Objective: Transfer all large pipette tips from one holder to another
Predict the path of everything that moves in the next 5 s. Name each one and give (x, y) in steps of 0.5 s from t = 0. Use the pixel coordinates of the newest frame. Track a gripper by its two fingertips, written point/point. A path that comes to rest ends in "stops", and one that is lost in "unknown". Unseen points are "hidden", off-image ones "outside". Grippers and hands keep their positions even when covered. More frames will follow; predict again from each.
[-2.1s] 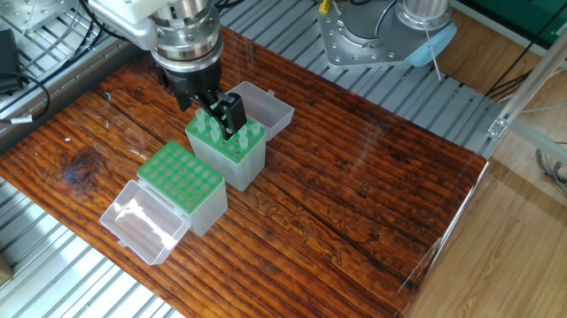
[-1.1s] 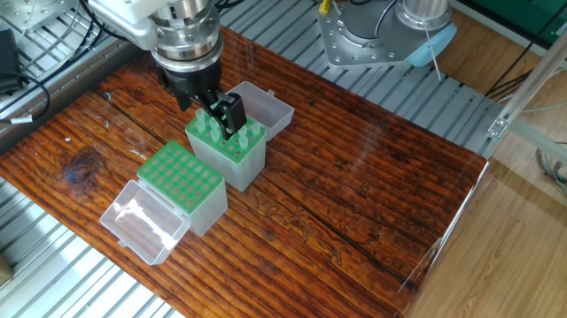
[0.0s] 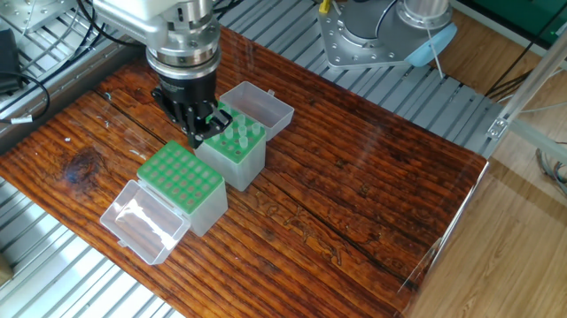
gripper: (199, 142)/(198, 142) (212, 143)/(212, 143) (216, 141)/(215, 141) (201, 139)/(200, 139) (201, 130)/(201, 129) (219, 127)/(218, 127) (233, 140)/(232, 140) (233, 146)/(233, 145) (236, 149)/(236, 149) (235, 149)/(234, 149) (240, 149)/(238, 149)

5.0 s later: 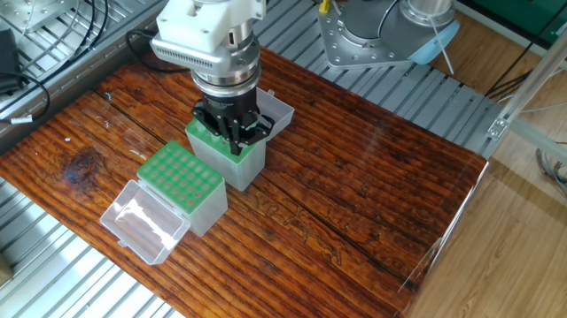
gripper: (240, 149)/(238, 149) (250, 148)/(227, 141) (249, 145)/(223, 138) (253, 144)/(229, 136) (255, 145)/(235, 139) (253, 145)/(234, 140) (251, 145)/(233, 139) (251, 144)/(234, 139) (252, 143)/(234, 138) (252, 144)/(237, 139) (251, 143)/(239, 140)

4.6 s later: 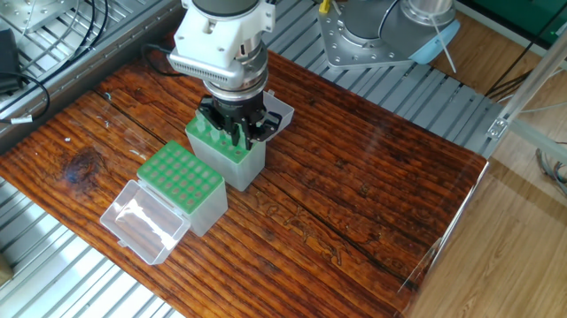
large clear pipette tip: (245, 157) (245, 157) (245, 157) (245, 157) (245, 153) (243, 145) (242, 132) (239, 126) (233, 123) (228, 118) (225, 118)
gripper: (252, 144)/(238, 139) (250, 143)/(241, 140) (247, 140)/(245, 140) (247, 140)/(245, 139) (247, 135)/(245, 134) (243, 123)/(242, 123) (241, 109)/(240, 109) (238, 99)/(237, 99) (231, 96)/(229, 96) (227, 90)/(226, 89) (224, 86)/(223, 86)

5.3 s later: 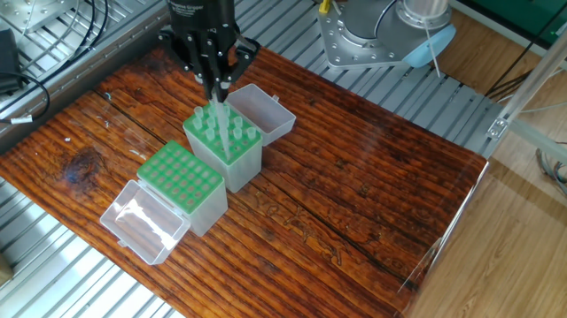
large clear pipette tip: (221, 125) (216, 126) (211, 127) (213, 118) (204, 122) (198, 129) (202, 122) (207, 115) (206, 115) (205, 118) (205, 121)
gripper: (220, 92)/(220, 92) (208, 100)/(207, 100) (208, 99)/(208, 98) (213, 87)/(212, 87) (203, 88)/(202, 88) (193, 102)/(192, 102) (202, 90)/(201, 89) (206, 82)/(205, 82) (204, 81)/(204, 81) (205, 86)/(204, 85) (206, 90)/(205, 89)

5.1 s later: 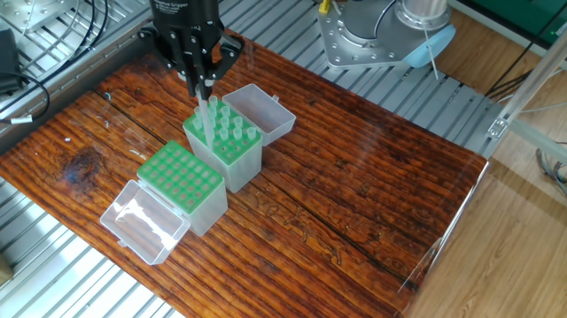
large clear pipette tip: (205, 122) (199, 122) (193, 126) (192, 129) (181, 131) (174, 148) (171, 166) (156, 160) (136, 142) (128, 136) (127, 137)
gripper: (204, 89)/(203, 89) (199, 88)/(198, 88) (192, 93)/(191, 93) (193, 95)/(192, 95) (183, 95)/(182, 95) (173, 113)/(172, 113) (169, 135)/(168, 135) (155, 132)/(155, 132) (132, 110)/(131, 110) (123, 104)/(122, 104) (123, 108)/(122, 108)

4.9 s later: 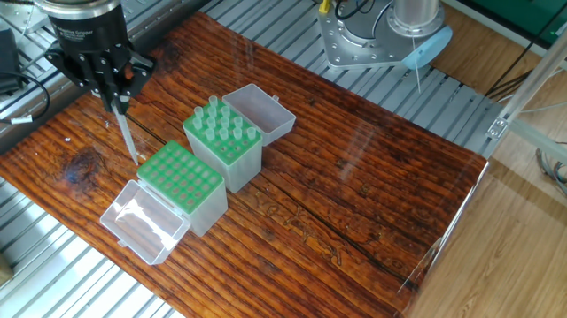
large clear pipette tip: (126, 136) (132, 140) (135, 141) (136, 143) (136, 143) (142, 150) (152, 180) stops
gripper: (122, 106)/(121, 106) (127, 110)/(127, 110) (130, 111)/(129, 111) (131, 114)/(130, 114) (135, 114)/(128, 112) (143, 113)/(126, 110) (149, 111)/(125, 108) (167, 109)/(144, 105) (219, 112)/(200, 108) (252, 112)/(235, 108) (251, 118)/(234, 114)

